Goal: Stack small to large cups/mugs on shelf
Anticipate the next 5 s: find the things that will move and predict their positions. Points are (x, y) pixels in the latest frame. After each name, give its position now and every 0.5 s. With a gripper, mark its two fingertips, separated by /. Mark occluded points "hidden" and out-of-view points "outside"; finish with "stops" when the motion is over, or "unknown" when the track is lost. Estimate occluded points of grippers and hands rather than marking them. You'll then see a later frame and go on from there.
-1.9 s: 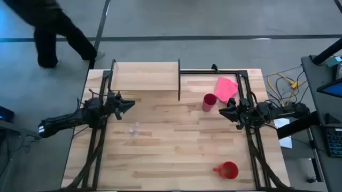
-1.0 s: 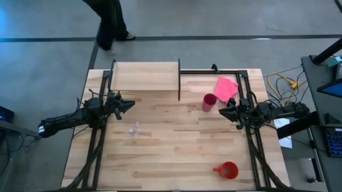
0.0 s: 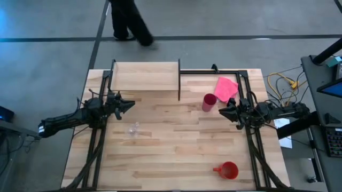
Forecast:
robot's left gripper: (135, 102)/(135, 103) (135, 102)/(135, 103) (134, 99)/(135, 100) (131, 93)/(131, 95) (122, 71)/(123, 74) (120, 69)/(121, 71) (122, 70)/(123, 72) (121, 70)/(121, 72) (116, 72)/(116, 75) (111, 72)/(111, 74) (110, 72)/(110, 74)
robot's right gripper: (220, 112)/(219, 111) (220, 112)/(219, 111) (223, 105)/(223, 104) (225, 102)/(225, 100) (226, 94)/(226, 91) (224, 101)/(224, 97) (214, 111)/(215, 107) (211, 106)/(212, 103) (209, 106)/(210, 104) (207, 104)/(208, 101) (208, 107)/(209, 104)

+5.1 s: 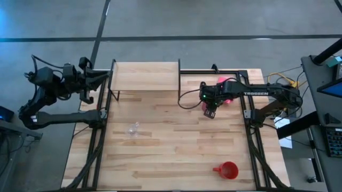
magenta plastic cup: (209, 102) (206, 99) (188, 85) (180, 74) (174, 74) (173, 72) (172, 72) (170, 71) stops
robot's left gripper: (110, 72)/(110, 74) (110, 72)/(110, 74) (113, 71)/(114, 73) (120, 70)/(121, 72) (120, 73)/(120, 75) (119, 73)/(119, 75) (119, 73)/(119, 75) (119, 73)/(119, 75) (119, 73)/(119, 75) (124, 77)/(125, 79) (140, 86)/(140, 88)
robot's right gripper: (207, 107)/(208, 105) (203, 102)/(203, 102) (190, 85)/(190, 85) (180, 73)/(180, 73) (175, 75)/(175, 75) (174, 74)/(174, 74) (174, 74)/(174, 74) (172, 74)/(173, 72) (167, 70)/(168, 68) (181, 98)/(181, 96) (206, 132)/(207, 130)

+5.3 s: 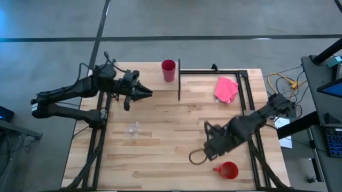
red mug: (228, 170) (228, 170) (229, 170) (230, 169) (227, 163) (207, 136) (187, 109) (178, 105) (174, 103) stops
robot's left gripper: (150, 91)/(149, 93) (154, 95)/(154, 97) (153, 94)/(153, 96) (153, 93)/(153, 95) (153, 92)/(152, 94) (156, 96)/(155, 98) (168, 104)/(167, 106) (172, 103)/(172, 105) stops
robot's right gripper: (219, 152)/(221, 151) (221, 172)/(223, 171) (224, 177)/(226, 177) (224, 176)/(226, 175) (224, 172)/(224, 172) (209, 141)/(209, 141) (189, 114)/(189, 114) (179, 110)/(179, 110) (176, 109)/(176, 109) stops

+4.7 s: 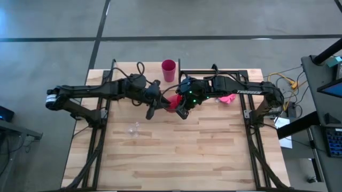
red mug: (173, 103) (173, 101) (173, 102) (173, 102) (172, 102) (172, 101) (172, 103) (171, 102) (164, 98) (152, 83) (147, 78)
robot's left gripper: (172, 104)/(171, 106) (172, 100)/(172, 105) (172, 100)/(172, 104) (172, 99)/(172, 104) (173, 97)/(173, 102) (173, 98)/(173, 99) (172, 98)/(172, 100) (169, 98)/(169, 99) (163, 95)/(163, 96) (139, 75)/(140, 77) (136, 75)/(137, 76)
robot's right gripper: (176, 108)/(176, 108) (176, 107)/(176, 107) (176, 107)/(176, 107) (175, 108)/(175, 108) (174, 107)/(174, 107) (174, 107)/(174, 107) (173, 108)/(174, 107) (176, 106)/(177, 104) (181, 104)/(181, 103) (183, 105)/(184, 104) (184, 105)/(184, 104)

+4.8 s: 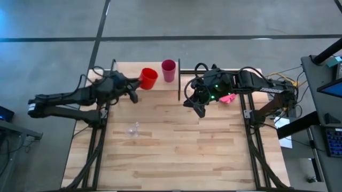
red mug: (148, 79) (146, 77) (144, 75) (143, 72) (146, 70) (149, 76) stops
robot's left gripper: (138, 77)/(139, 78) (136, 79)/(137, 80) (137, 79)/(138, 79) (140, 77)/(141, 77) (142, 74)/(143, 75) (143, 74)/(145, 75) (143, 74)/(145, 75) (139, 76)/(141, 77) (128, 107)/(129, 110) (128, 119)/(129, 121) (131, 121)/(132, 124)
robot's right gripper: (183, 105)/(184, 104) (184, 105)/(184, 104) (184, 105)/(184, 104) (184, 108)/(184, 106) (184, 108)/(184, 106) (184, 108)/(184, 106) (184, 108)/(184, 106) (189, 111)/(190, 109) (194, 109)/(195, 108) stops

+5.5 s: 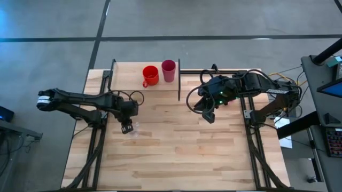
clear plastic cup: (133, 130) (133, 129) (130, 120) (128, 106) (128, 93) (128, 80) (130, 75) stops
robot's left gripper: (133, 122)/(134, 124) (134, 123)/(134, 125) (133, 119)/(133, 119) (125, 93)/(125, 93) (121, 74)/(121, 74) (124, 72)/(124, 72) (126, 68)/(126, 68) (126, 68)/(127, 68) (124, 65)/(126, 67) (122, 69)/(124, 71) (108, 72)/(109, 73)

